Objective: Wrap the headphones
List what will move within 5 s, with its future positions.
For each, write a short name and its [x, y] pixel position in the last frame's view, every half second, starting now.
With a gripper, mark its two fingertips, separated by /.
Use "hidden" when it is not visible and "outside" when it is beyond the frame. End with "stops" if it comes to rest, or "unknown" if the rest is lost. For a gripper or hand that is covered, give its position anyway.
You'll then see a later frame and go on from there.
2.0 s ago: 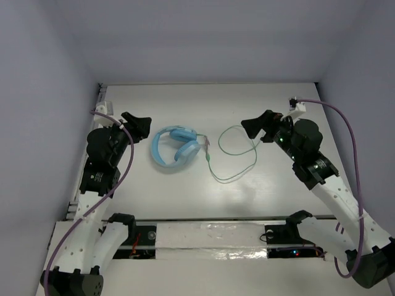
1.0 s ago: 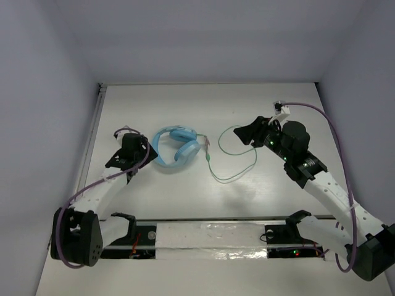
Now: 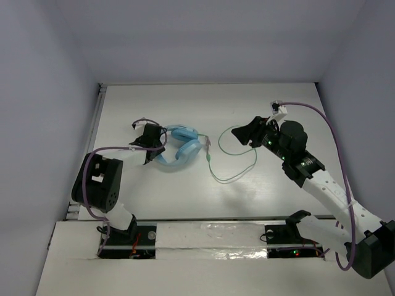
light blue headphones: [178, 146] [184, 122] [184, 102] [184, 89] [180, 69] [175, 59] [171, 76] [181, 99] [203, 126] [209, 133] [209, 132]
green headphone cable: [230, 153] [232, 142] [226, 132] [223, 124] [220, 118] [217, 115] [208, 123] [196, 148] [210, 149] [218, 136] [220, 135]
robot's left gripper: [153, 152]/[159, 149] [157, 139]/[160, 138] [156, 97]/[159, 96] [156, 89]/[159, 89] [156, 69]/[158, 68] [154, 57]/[157, 56] [140, 97]/[142, 95] [157, 114]/[159, 112] [176, 129]/[178, 128] [176, 129]/[179, 129] [182, 120]/[185, 121]
robot's right gripper: [232, 130]/[239, 129] [233, 131]/[233, 131] [218, 139]/[231, 133] [209, 143]/[218, 137] [205, 141]/[212, 137] [202, 137]/[203, 136] [194, 168]/[194, 168] [190, 173]/[190, 173] [203, 135]/[203, 135] [219, 112]/[219, 112] [239, 106]/[239, 106]

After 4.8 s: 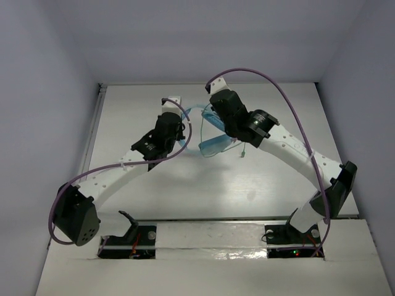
light blue headphones: [209, 130] [209, 135] [208, 136] [207, 137] [207, 142] [208, 136] [209, 121] [208, 102] [205, 108] [201, 126] [200, 130]
green headphone cable: [220, 133] [220, 137] [219, 138] [218, 136] [218, 138] [216, 138] [212, 132] [209, 125] [207, 127] [210, 126] [212, 126]
robot's left gripper: [177, 124]/[180, 125] [188, 125]/[191, 126] [182, 118]/[185, 119] [184, 118]/[187, 119] [188, 131]/[191, 132] [186, 121]/[188, 122] [188, 107]/[190, 108] [183, 92]/[186, 93] [178, 82]/[181, 83] [175, 123]/[178, 124] [177, 124]/[180, 125]
robot's right gripper: [233, 109]/[233, 109] [239, 100]/[239, 100] [244, 110]/[244, 110] [236, 103]/[236, 103] [227, 103]/[227, 103] [231, 114]/[231, 114] [210, 121]/[217, 119] [197, 132]/[203, 129] [200, 140]/[200, 140] [235, 91]/[235, 91] [239, 92]/[239, 92]

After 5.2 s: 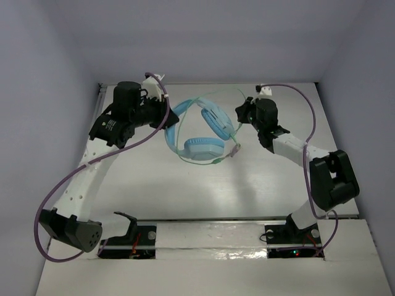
light blue headphones: [200, 129] [199, 106] [190, 86] [189, 93] [196, 114] [199, 135] [204, 143] [208, 147] [208, 148] [203, 138] [206, 128]
green headphone cable: [211, 128] [207, 116] [199, 107] [197, 118] [204, 131] [206, 142] [216, 150] [217, 150] [215, 149] [212, 141] [213, 133]
robot's left gripper: [177, 118]/[179, 119] [175, 100]/[178, 100] [163, 85]/[166, 84] [154, 96]/[157, 95] [166, 109]/[169, 109] [170, 122]/[174, 123] [179, 129]/[182, 131] [184, 133]/[187, 134] [187, 134]/[190, 135] [180, 125]/[183, 126] [184, 110]/[187, 111]
robot's right gripper: [237, 108]/[237, 108] [220, 124]/[220, 124] [195, 145]/[195, 145] [191, 157]/[191, 157] [204, 137]/[204, 137] [220, 126]/[222, 125] [224, 118]/[225, 117] [222, 110]/[224, 109] [227, 117]/[229, 116] [226, 117]/[228, 116] [215, 121]/[222, 120]

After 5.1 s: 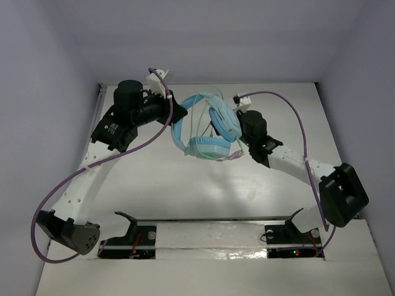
light blue headphones: [207, 126] [207, 123] [206, 121] [210, 134] [202, 138] [197, 144] [194, 132] [196, 110] [193, 119] [196, 124] [199, 120]
green headphone cable: [213, 131] [209, 128] [207, 126] [209, 137] [206, 140] [204, 136] [204, 133] [203, 116] [199, 125] [198, 119] [201, 117]
robot's left gripper: [185, 110]/[187, 111] [184, 109]/[187, 110] [182, 110]/[185, 111] [187, 120]/[190, 121] [177, 124]/[180, 125] [170, 131]/[173, 132] [168, 121]/[171, 121] [166, 111]/[169, 110] [168, 127]/[170, 126] [171, 133]/[174, 131] [177, 123]/[179, 122]
robot's right gripper: [211, 121]/[218, 119] [199, 129]/[205, 126] [191, 140]/[199, 135] [185, 121]/[188, 119] [209, 109]/[209, 109] [230, 94]/[230, 94] [224, 105]/[224, 105] [203, 134]/[203, 134] [198, 152]/[198, 152] [199, 160]/[199, 160] [209, 155]/[209, 155]

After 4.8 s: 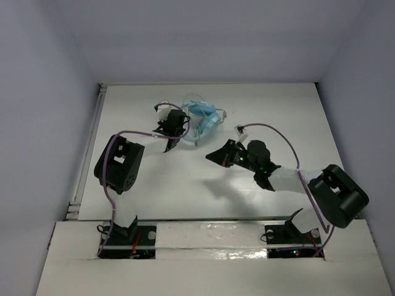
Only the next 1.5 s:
robot's left gripper: [174, 128]/[177, 126] [171, 123]/[186, 117] [152, 108]/[173, 98] [114, 123]/[137, 114]
robot's right gripper: [205, 156]/[205, 156] [219, 150]/[222, 150] [237, 134]/[253, 134] [277, 129]/[291, 129]

